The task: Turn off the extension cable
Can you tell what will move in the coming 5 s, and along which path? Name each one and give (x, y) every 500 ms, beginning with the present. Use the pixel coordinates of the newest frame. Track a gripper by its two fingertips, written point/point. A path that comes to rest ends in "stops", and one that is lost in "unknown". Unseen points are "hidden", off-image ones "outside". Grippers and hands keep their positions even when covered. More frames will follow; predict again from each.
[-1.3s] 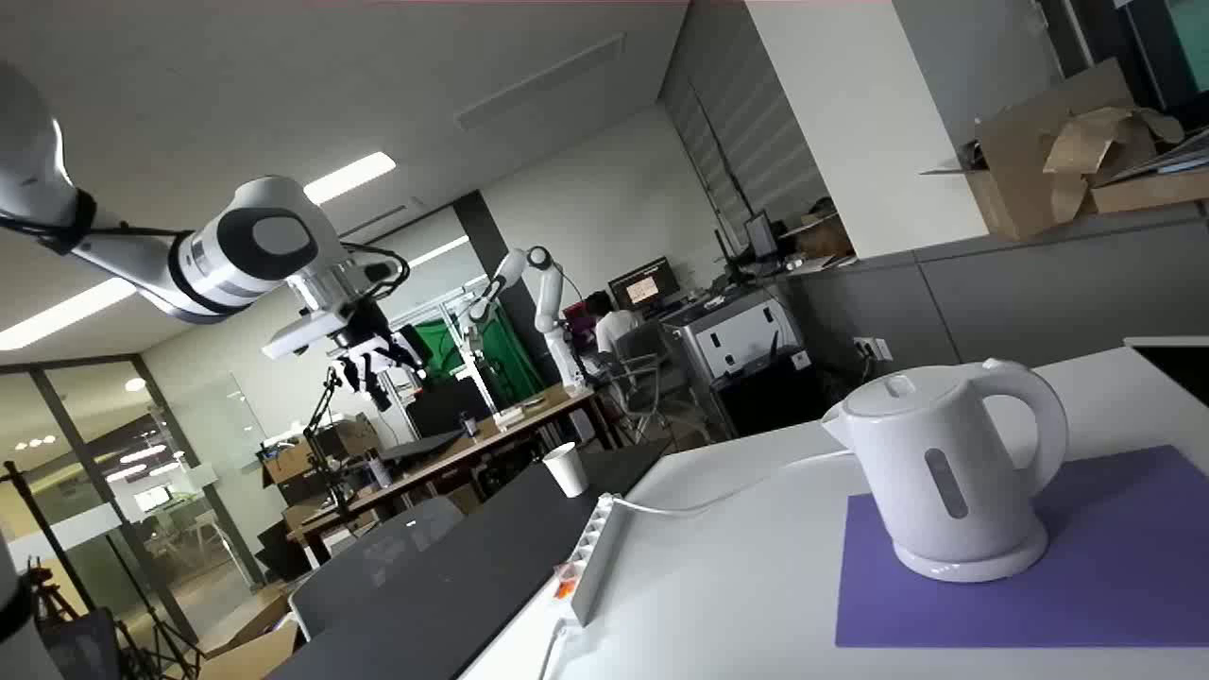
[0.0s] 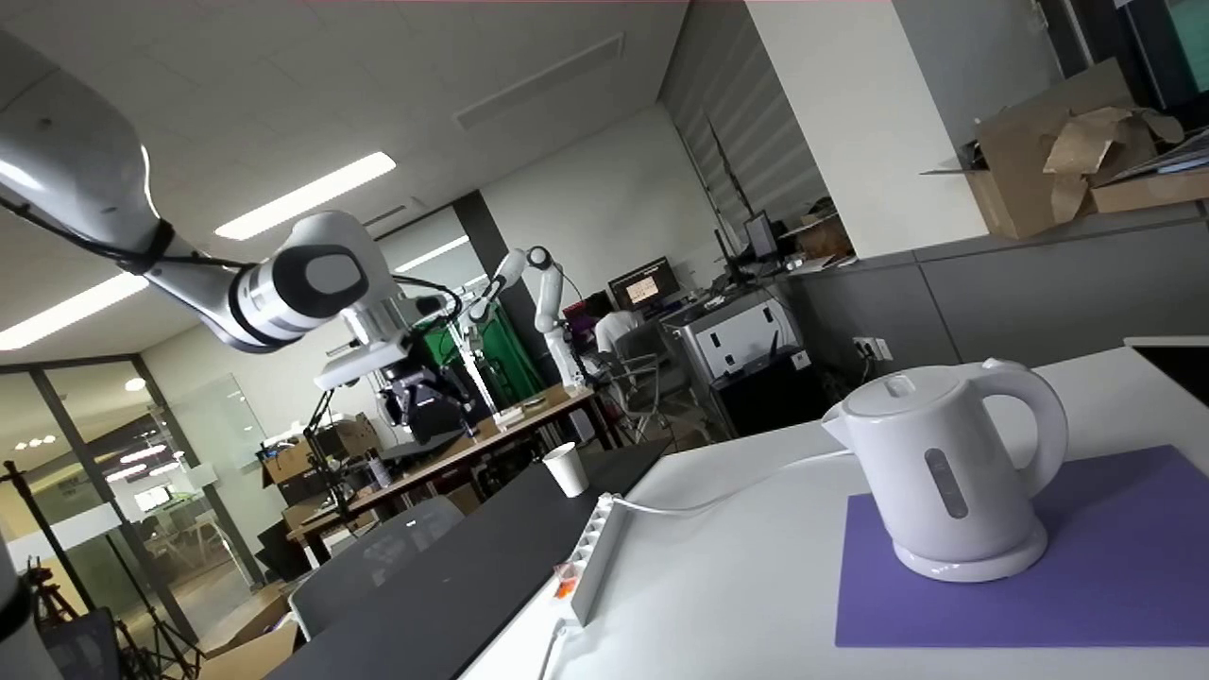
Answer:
gripper: (473, 423)/(428, 440) (516, 483)/(493, 491) (527, 525)/(526, 526) (531, 540)/(530, 540) (530, 540)/(530, 540) (535, 554)/(534, 554) (552, 575)/(552, 575) (562, 580)/(561, 580) stops

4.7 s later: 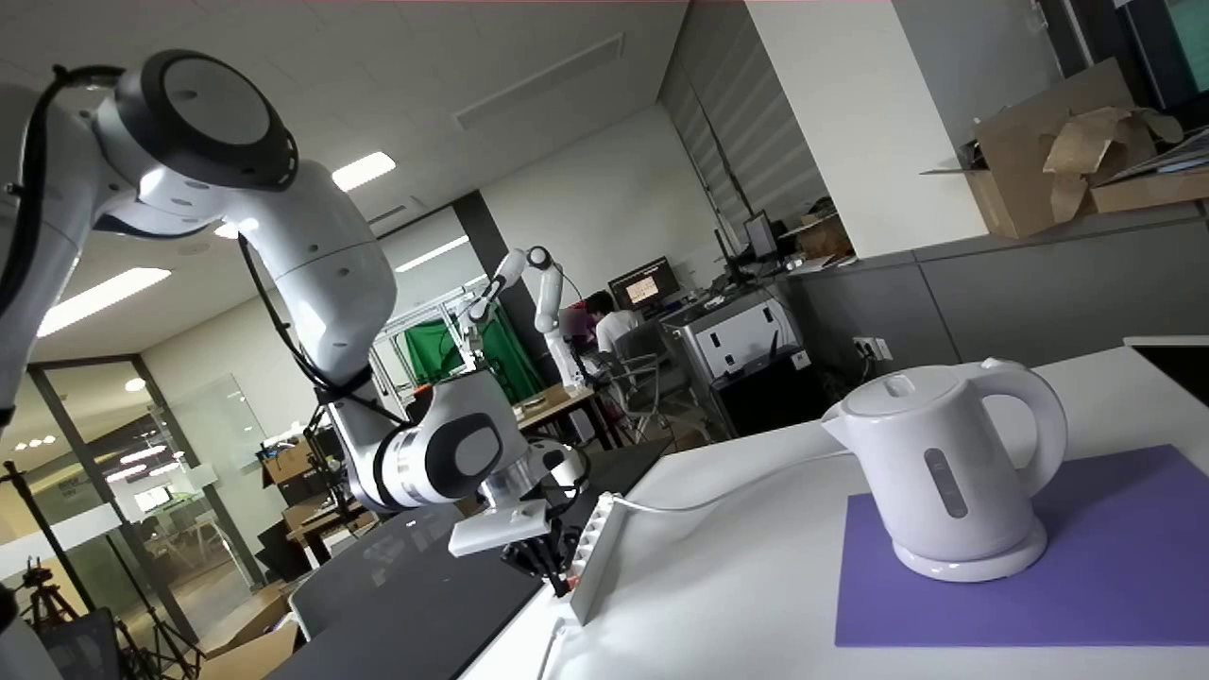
gripper: (565, 589)/(564, 589) (563, 589)/(563, 589) (557, 589)/(557, 589) (560, 581)/(560, 581) (552, 536)/(551, 537) (544, 489)/(535, 501) (538, 440)/(505, 465) (521, 423)/(478, 445) stops

